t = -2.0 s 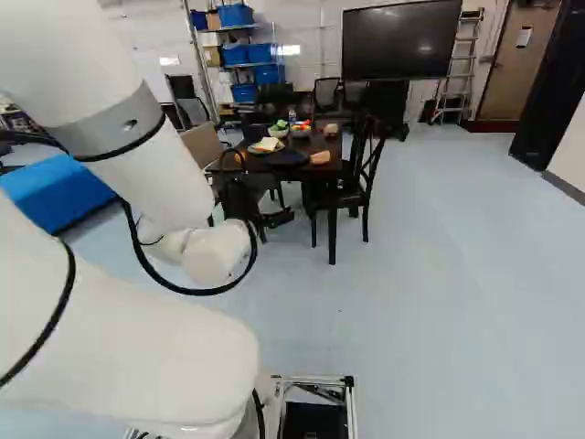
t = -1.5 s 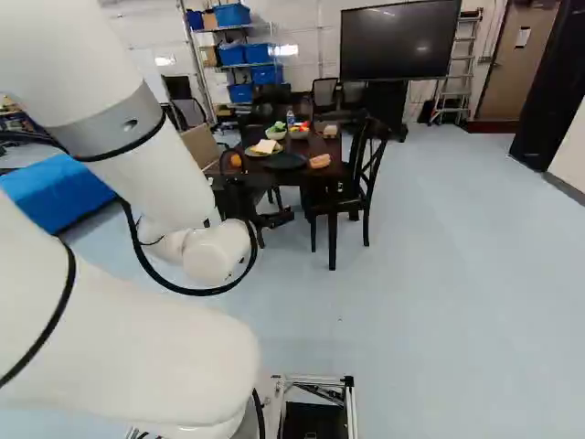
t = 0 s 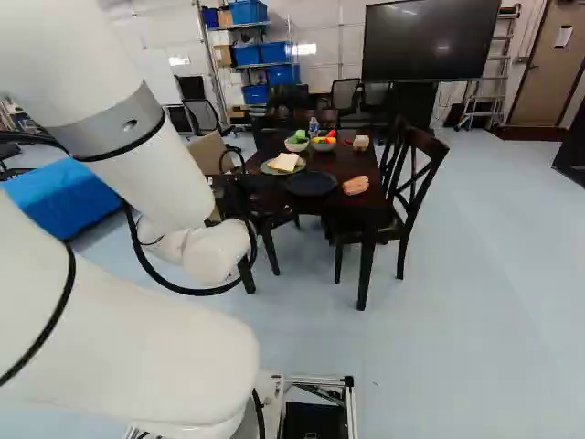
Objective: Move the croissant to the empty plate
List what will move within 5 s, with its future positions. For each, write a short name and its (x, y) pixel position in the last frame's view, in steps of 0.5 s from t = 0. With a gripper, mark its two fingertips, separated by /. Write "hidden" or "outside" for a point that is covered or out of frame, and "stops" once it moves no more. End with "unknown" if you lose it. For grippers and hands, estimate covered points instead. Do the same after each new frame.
black gripper with red fingertips: (229, 207)/(289, 209) (229, 207)/(289, 209) (229, 207)/(289, 209) (229, 207)/(289, 209) (229, 207)/(289, 209) (227, 205)/(287, 208) (225, 201)/(284, 204) (222, 197)/(281, 199) (216, 195)/(272, 198) (210, 193)/(263, 197) (211, 197)/(260, 197)

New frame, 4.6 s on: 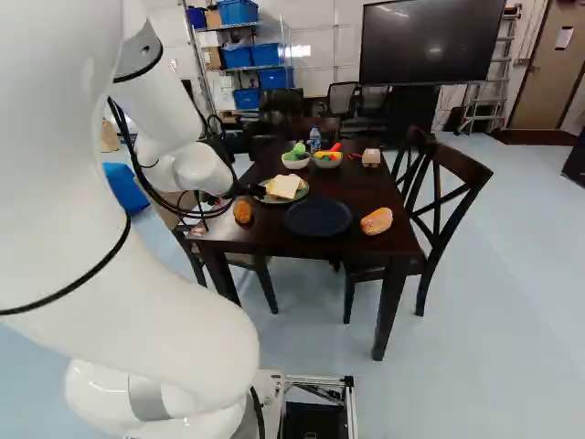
black gripper with red fingertips: (209, 193)/(261, 197) (211, 199)/(260, 198) (214, 205)/(258, 200) (217, 212)/(258, 207) (219, 215)/(259, 210) (219, 216)/(259, 210) (223, 216)/(257, 211) (230, 217)/(253, 213) stops

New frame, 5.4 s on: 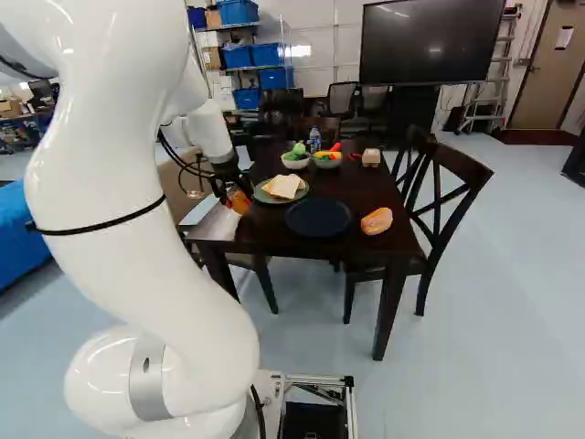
golden-brown croissant: (239, 202) (250, 192) (264, 185) (278, 185) (289, 189) (300, 195) (310, 201) (315, 210) (319, 216) stops
black gripper with red fingertips: (229, 207)/(250, 202) (239, 196)/(261, 192) (253, 188)/(274, 186) (266, 187)/(288, 185) (278, 191)/(300, 190) (289, 195)/(311, 196) (299, 201)/(321, 202) (305, 209)/(325, 211) (305, 213)/(332, 217) (299, 209)/(338, 215) (297, 204)/(338, 211)

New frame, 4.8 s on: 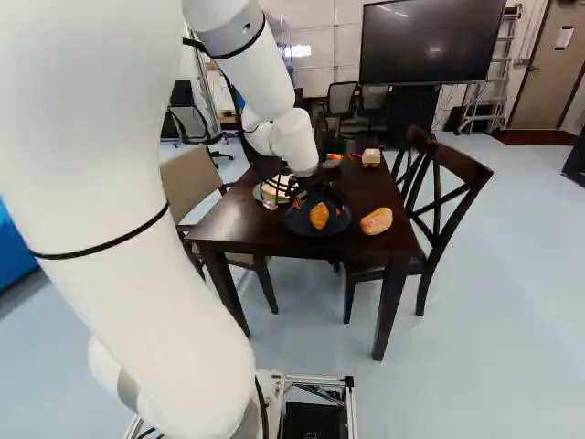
black gripper with red fingertips: (298, 207)/(338, 213) (296, 200)/(337, 207) (293, 194)/(335, 201) (291, 189)/(334, 197) (290, 185)/(333, 192) (289, 184)/(332, 191) (286, 186)/(329, 192) (280, 188)/(324, 194) (269, 189)/(316, 195) (257, 191)/(308, 197) (243, 199)/(301, 203)

